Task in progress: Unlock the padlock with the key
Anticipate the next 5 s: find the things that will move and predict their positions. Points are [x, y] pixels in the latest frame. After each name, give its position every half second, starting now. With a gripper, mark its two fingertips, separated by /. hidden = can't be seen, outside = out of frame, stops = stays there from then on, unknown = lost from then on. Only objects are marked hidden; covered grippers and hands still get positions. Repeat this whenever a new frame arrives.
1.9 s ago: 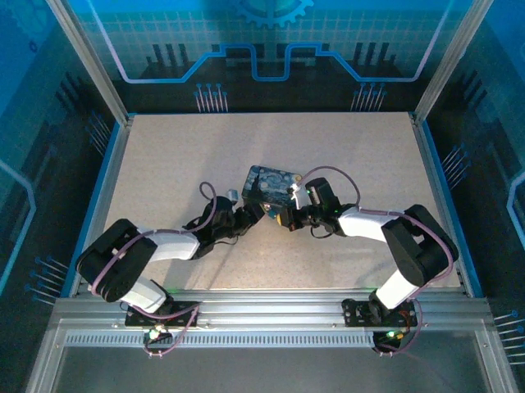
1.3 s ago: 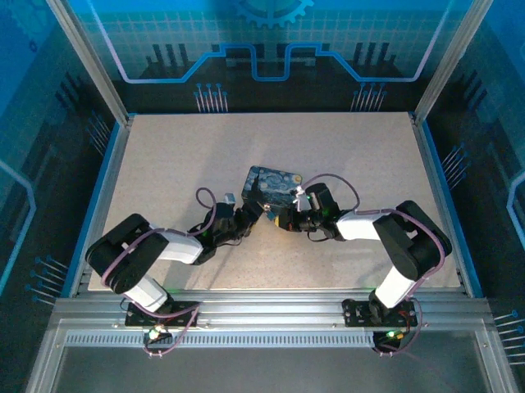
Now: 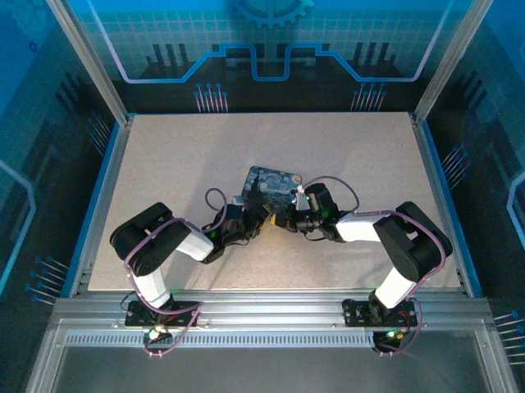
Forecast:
robot's right gripper: [272, 221]/[272, 221] [273, 220]/[276, 221] [286, 211]/[299, 210] [291, 204]/[312, 185] [284, 226]/[298, 197] [285, 234]/[293, 205] [282, 238]/[288, 212] [277, 235]/[279, 219] [274, 227]/[275, 218] [273, 222]/[274, 217] [272, 217]/[273, 217]

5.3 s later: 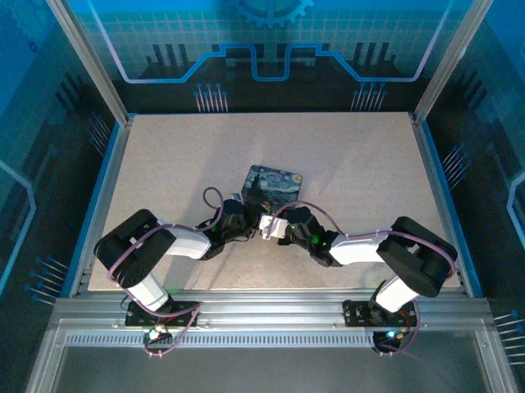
small blue padlock: [267, 212] [267, 212] [267, 212] [272, 212] [280, 213] [287, 213] stops
small silver key: hidden hidden [272, 219] [276, 219] [285, 219] [293, 220] [295, 221] [292, 222] [290, 222] [288, 221] [287, 219]
robot's left gripper: [267, 213]/[267, 211] [266, 213]/[267, 211] [266, 213]/[266, 212] [265, 218]/[269, 210] [258, 215]/[264, 205] [241, 205]/[252, 192] [244, 192]/[258, 182] [250, 194]/[265, 186] [250, 195]/[264, 188] [248, 200]/[261, 193] [248, 201]/[261, 194]
robot's right gripper: [272, 217]/[273, 216] [271, 217]/[271, 217] [271, 218]/[271, 218] [276, 217]/[277, 217] [291, 213]/[291, 213] [297, 218]/[297, 218] [296, 221]/[296, 221] [297, 219]/[302, 218] [297, 207]/[304, 206] [291, 190]/[298, 188] [294, 200]/[303, 198]

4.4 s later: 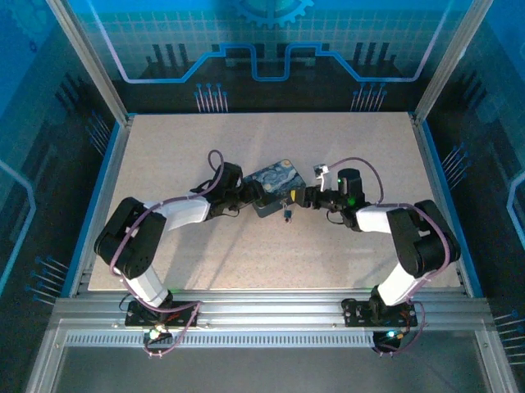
small silver key: [288, 221] [287, 219] [286, 218] [285, 218] [284, 218] [283, 218] [281, 218] stops
robot's right gripper: [292, 193]/[300, 191] [294, 197]/[302, 195] [291, 207]/[297, 206] [287, 208]/[291, 207] [285, 206]/[289, 205] [283, 207]/[287, 205] [283, 207]/[287, 205] [282, 204]/[286, 202] [282, 205]/[285, 204] [284, 204]/[285, 204] [289, 203]/[289, 203]

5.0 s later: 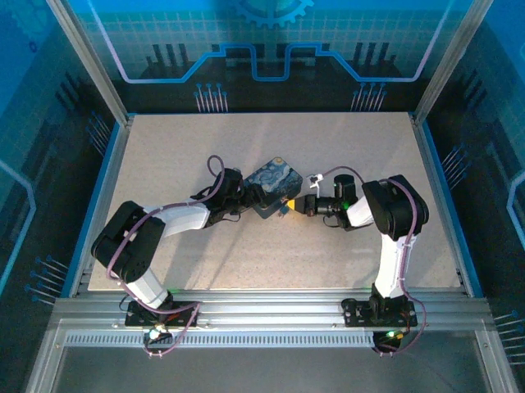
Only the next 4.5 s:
small blue padlock: [285, 209] [290, 204] [295, 203] [302, 218] [305, 236] stops
small silver key: [280, 215] [284, 211] [289, 210] [296, 224] [299, 243] stops
robot's left gripper: [249, 202]/[262, 195] [249, 203]/[262, 196] [240, 201]/[259, 191] [217, 197]/[239, 187] [207, 202]/[230, 192] [203, 202]/[227, 191] [171, 191]/[198, 180] [156, 197]/[186, 190] [161, 196]/[190, 192] [172, 189]/[199, 189]
robot's right gripper: [289, 203]/[289, 203] [294, 200]/[294, 200] [300, 196]/[300, 196] [307, 214]/[308, 214] [309, 233]/[309, 233] [308, 226]/[314, 227] [331, 191]/[353, 193] [348, 187]/[375, 187] [339, 185]/[366, 181] [339, 183]/[366, 178]

